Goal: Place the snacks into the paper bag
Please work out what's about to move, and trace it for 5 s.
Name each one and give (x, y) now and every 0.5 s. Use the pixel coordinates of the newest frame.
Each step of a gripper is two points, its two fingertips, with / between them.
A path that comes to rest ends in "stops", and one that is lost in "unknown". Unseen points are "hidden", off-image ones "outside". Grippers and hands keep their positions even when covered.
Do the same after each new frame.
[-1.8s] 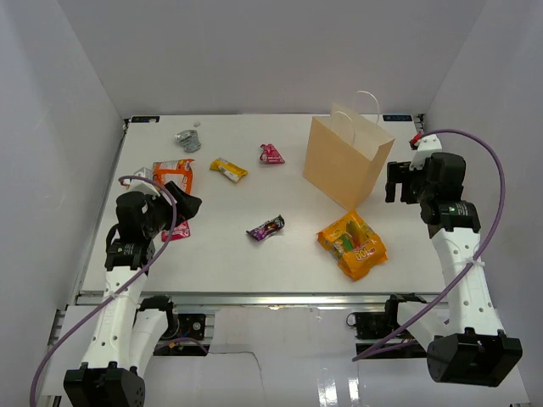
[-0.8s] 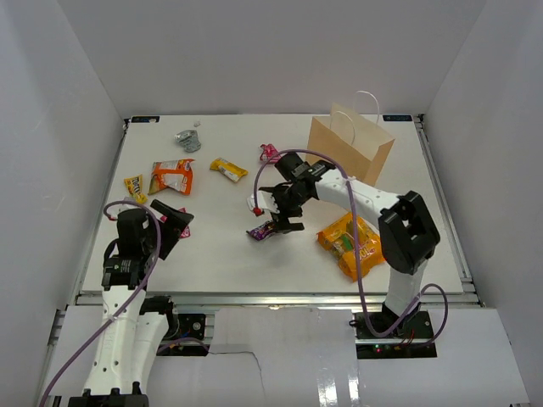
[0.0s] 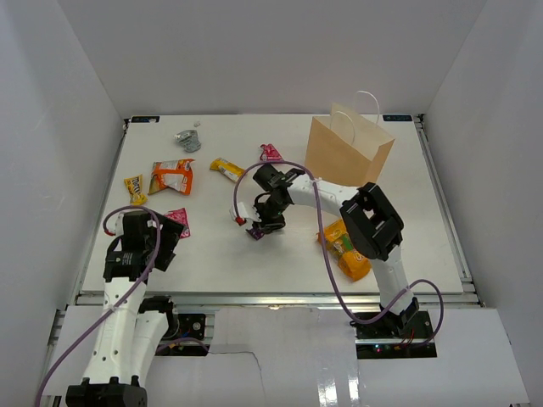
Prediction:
purple candy packet: (266, 228) (290, 155) (348, 113) hidden hidden hidden hidden hidden hidden hidden hidden
pink snack packet: (175, 225) (175, 225) (175, 225) (175, 225) (175, 224) (180, 221) (228, 209) (295, 118) (331, 91) (344, 106) hidden
robot's left gripper: (173, 253)/(184, 227) (175, 257)/(184, 230) (169, 249)/(180, 225) (165, 243)/(183, 222) (158, 225)/(181, 215) (173, 218)/(179, 217) (214, 205)/(217, 203) (296, 107)/(299, 106) (340, 88)/(343, 86) (337, 104)/(343, 101) (333, 89)/(346, 83)
robot's right gripper: (266, 233)/(264, 227) (269, 185)/(269, 181) (363, 97)/(366, 94) (355, 130)/(370, 120) (366, 132)/(386, 115) (363, 152)/(378, 134) (315, 213)/(316, 186) (355, 163)/(371, 139) (371, 148)/(396, 130) (368, 156)/(393, 139) (359, 179)/(378, 160)

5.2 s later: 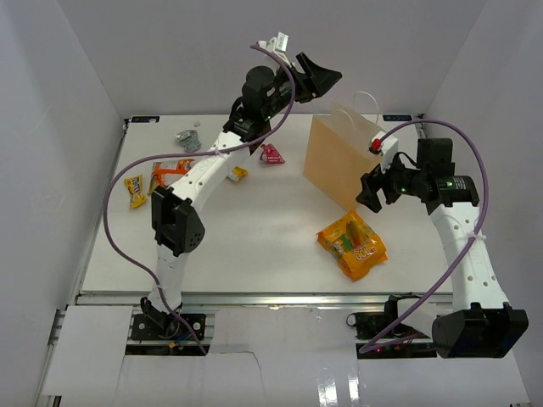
large yellow-orange candy bag: (352, 245) (352, 245) (352, 245) (350, 243) (346, 204) (354, 114) (370, 79) (367, 120) (360, 129) hidden hidden
robot's left gripper: (324, 78)/(339, 73) (243, 161)/(264, 162) (216, 222)/(234, 217) (218, 224)/(235, 218) (220, 225)/(237, 218) (219, 225)/(237, 218) (218, 223)/(235, 217) (218, 224)/(236, 217) (227, 219)/(246, 208) (257, 157)/(275, 142) (254, 154)/(272, 147)
robot's right gripper: (357, 198)/(374, 180) (359, 237)/(378, 221) (355, 248)/(369, 236) (356, 244)/(357, 242) (354, 204)/(355, 201) (372, 110)/(374, 107) (384, 80)/(387, 78) (375, 121)/(378, 120) (366, 119)/(384, 105) (368, 133)/(394, 109) (359, 175)/(379, 153)

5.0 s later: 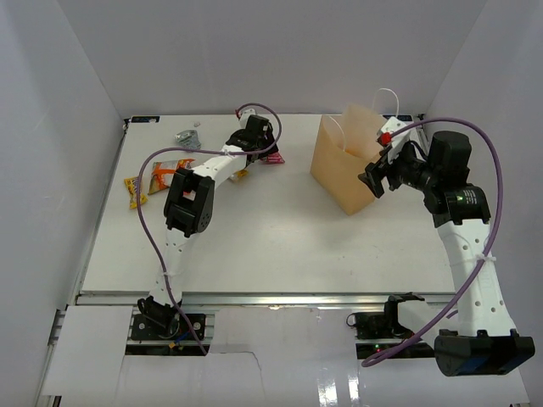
pink snack packet: (271, 155) (272, 160) (268, 182) (271, 222) (276, 231) (282, 235) (304, 173) (364, 102) hidden hidden hidden
yellow snack bar with white label: (228, 170) (228, 170) hidden (228, 170) (228, 170) (228, 170) (228, 170) (228, 170) (228, 170) (231, 171) (238, 184)
robot's left gripper: (255, 154)/(272, 148) (268, 161)/(270, 160) (263, 181)/(264, 181) (269, 241)/(269, 241) (273, 245)/(274, 245) (273, 242)/(277, 245) (253, 203)/(271, 209) (217, 190)/(235, 174) (214, 187)/(229, 170) (226, 175)/(229, 172) (234, 183)/(234, 183)
robot's right gripper: (359, 175)/(379, 153) (345, 194)/(357, 169) (324, 220)/(329, 202) (294, 220)/(305, 207) (278, 226)/(282, 220) (280, 229)/(280, 229) (306, 160)/(306, 159) (369, 95)/(369, 95) (364, 124)/(390, 109) (357, 142)/(378, 120) (338, 163)/(349, 139)

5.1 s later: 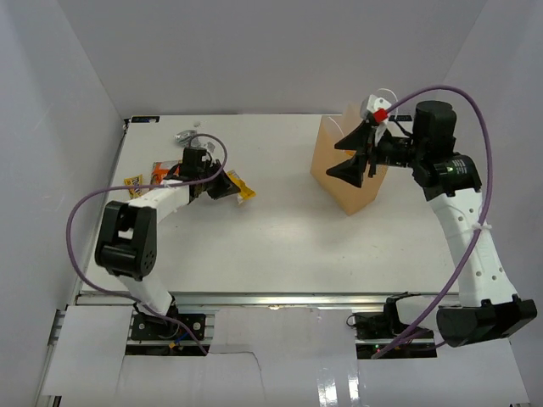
yellow snack bar with white label: (239, 187) (274, 203) (275, 206) (306, 170) (344, 126) (362, 120) (348, 149) (348, 149) (348, 149) (348, 149) hidden
orange and white chip bag: (172, 176) (172, 176) (172, 176) (172, 176) (172, 176) (172, 176) (172, 176) (173, 176) (176, 176) (202, 177) (225, 189)
robot's left gripper: (239, 189)/(239, 189) (273, 209)/(273, 209) (276, 211)/(276, 211) (269, 210)/(277, 214) (223, 187)/(244, 184) (190, 198)/(206, 180) (171, 207)/(180, 184) (170, 195)/(176, 174) (175, 178)/(176, 176) (199, 176)/(200, 176) (230, 208)/(230, 207)
robot's right gripper: (326, 170)/(334, 146) (276, 203)/(290, 190) (269, 197)/(276, 194) (270, 197)/(270, 196) (332, 100)/(332, 99) (362, 115)/(365, 113) (358, 122)/(384, 101) (352, 140)/(374, 117) (346, 148)/(363, 122) (283, 193)/(289, 165) (247, 192)/(263, 184)

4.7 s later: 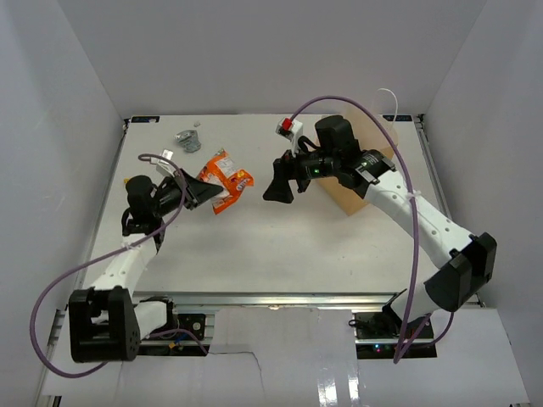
orange and white chip bag: (222, 181) (228, 195) (233, 201) (264, 166) (350, 89) (367, 127) (364, 142) (363, 142) (363, 142) hidden (363, 142)
silver foil packet: (188, 141) (188, 141) (188, 141) (188, 141) (188, 141) (188, 141) (188, 141) (189, 141) (196, 150) (236, 180) (252, 208)
robot's left gripper: (221, 187)/(221, 187) (229, 210)/(230, 210) (229, 212)/(230, 211) (221, 200)/(230, 198) (198, 204)/(217, 192) (186, 197)/(205, 181) (178, 165)/(194, 148) (180, 149)/(190, 139) (190, 146)/(190, 146) (222, 176)/(222, 176) (245, 211)/(245, 211)
robot's right gripper: (263, 196)/(276, 179) (238, 196)/(254, 190) (234, 200)/(236, 199) (255, 171)/(256, 169) (359, 87)/(361, 85) (370, 120)/(378, 112) (363, 121)/(387, 95) (363, 131)/(385, 106) (356, 138)/(373, 111) (306, 167)/(315, 138) (262, 199)/(277, 188)

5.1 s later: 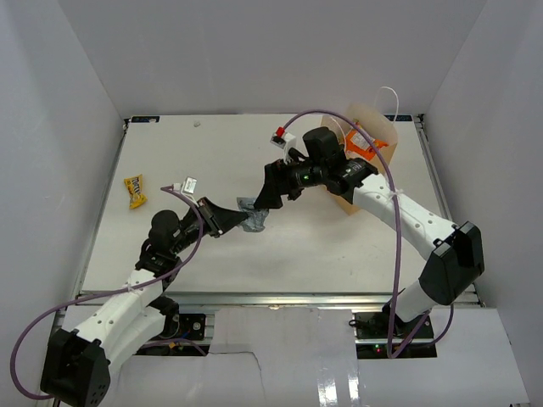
silver foil packet: (252, 215) (263, 181) (332, 107) hidden hidden hidden hidden hidden hidden hidden hidden
yellow M&M's packet: (135, 191) (135, 191) (135, 191) (135, 191) (135, 191) (139, 190) (149, 187) (159, 185) (231, 191) (272, 200) (272, 190)
robot's left gripper: (246, 213)/(246, 213) (244, 214)/(250, 211) (204, 199)/(224, 187) (167, 214)/(184, 193) (138, 218)/(148, 194) (117, 197)/(137, 184) (133, 195)/(145, 189) (158, 187)/(161, 186) (254, 195)/(256, 195) (270, 202)/(273, 203) (266, 198)/(276, 200)
robot's right gripper: (254, 205)/(270, 194) (256, 215)/(257, 215) (332, 105)/(332, 105) (361, 124)/(366, 120) (358, 128)/(377, 110) (355, 140)/(372, 122) (352, 141)/(367, 123) (336, 149)/(346, 129) (274, 184)/(284, 174) (266, 194)/(278, 195) (268, 191)/(270, 191)

